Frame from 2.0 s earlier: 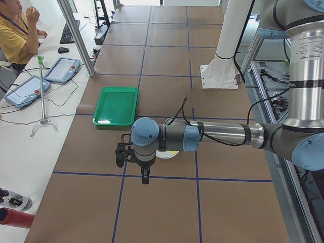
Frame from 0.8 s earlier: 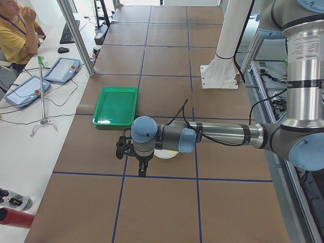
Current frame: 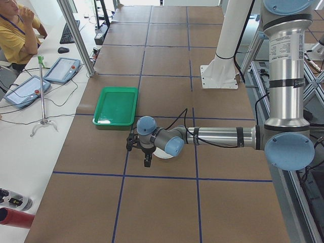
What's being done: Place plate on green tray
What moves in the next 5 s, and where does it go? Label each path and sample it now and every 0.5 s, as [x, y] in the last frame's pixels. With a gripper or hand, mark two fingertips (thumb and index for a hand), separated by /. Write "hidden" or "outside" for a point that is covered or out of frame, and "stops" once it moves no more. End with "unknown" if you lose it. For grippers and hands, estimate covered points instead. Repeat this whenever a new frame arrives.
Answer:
white plate with yellow utensil: [167, 145] [167, 145] [167, 145] [167, 145] [167, 145] [167, 145] [166, 142] [165, 132] [159, 121] [151, 111] [136, 108]
black robot gripper: [147, 167]/[148, 162] [150, 168]/[151, 163] [153, 168]/[154, 163] [155, 166]/[156, 161] [156, 165]/[157, 160] [157, 163]/[158, 159] [157, 161]/[158, 157] [157, 150]/[158, 146] [152, 138]/[154, 135] [145, 127]/[146, 123] [132, 123]/[133, 120]

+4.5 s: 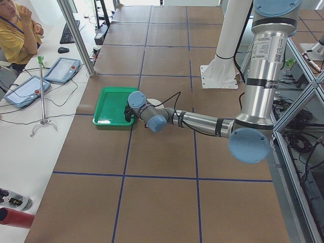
white plate with yellow utensil: [152, 111] [137, 108] [121, 105] [114, 103] stops
black robot gripper: [146, 127]/[147, 124] [133, 123]/[134, 120] [120, 120]/[121, 117] [115, 118]/[116, 115] [119, 122]/[119, 118] [122, 128]/[122, 124] [126, 135]/[126, 131] [128, 146]/[128, 141] [130, 159]/[131, 154] [132, 171]/[133, 167] [135, 174]/[136, 170]
human hand on the left: [20, 9]/[22, 6] [17, 10]/[19, 6] [14, 12]/[15, 6] [13, 13]/[14, 7] [13, 13]/[15, 7] [13, 13]/[15, 7] [14, 13]/[15, 8] [15, 12]/[16, 7] [17, 12]/[19, 7] [19, 11]/[23, 8] [26, 17]/[30, 14]
human hand on the right: [38, 32]/[42, 35] [41, 33]/[45, 35] [43, 33]/[48, 34] [45, 33]/[50, 34] [46, 33]/[50, 34] [47, 34]/[51, 34] [47, 34]/[52, 35] [48, 34]/[52, 34] [48, 32]/[52, 32] [47, 31]/[53, 31] [45, 33]/[50, 34]

